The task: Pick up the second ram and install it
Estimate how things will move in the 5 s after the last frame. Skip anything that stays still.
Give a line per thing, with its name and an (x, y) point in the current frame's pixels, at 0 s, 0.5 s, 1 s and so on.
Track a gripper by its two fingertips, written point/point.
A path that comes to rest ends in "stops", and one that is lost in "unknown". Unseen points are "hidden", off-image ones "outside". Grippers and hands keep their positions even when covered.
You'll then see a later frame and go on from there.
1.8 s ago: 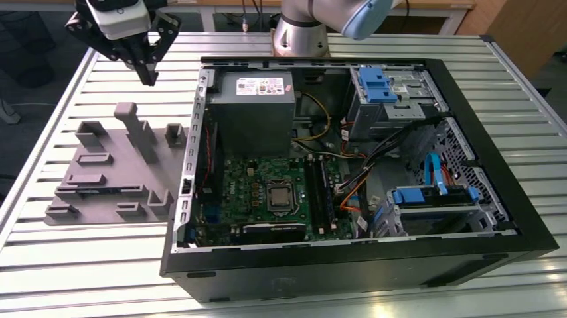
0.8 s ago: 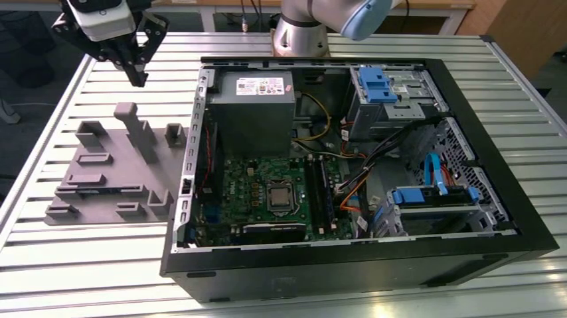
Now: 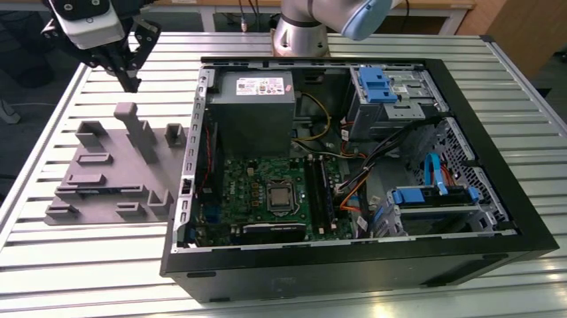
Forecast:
gripper: (132, 90)/(132, 90) (123, 91)/(123, 91) (113, 91)/(113, 91) (101, 92)/(100, 92) (86, 96)/(86, 96) (68, 100)/(68, 100) (57, 102)/(57, 102) stops

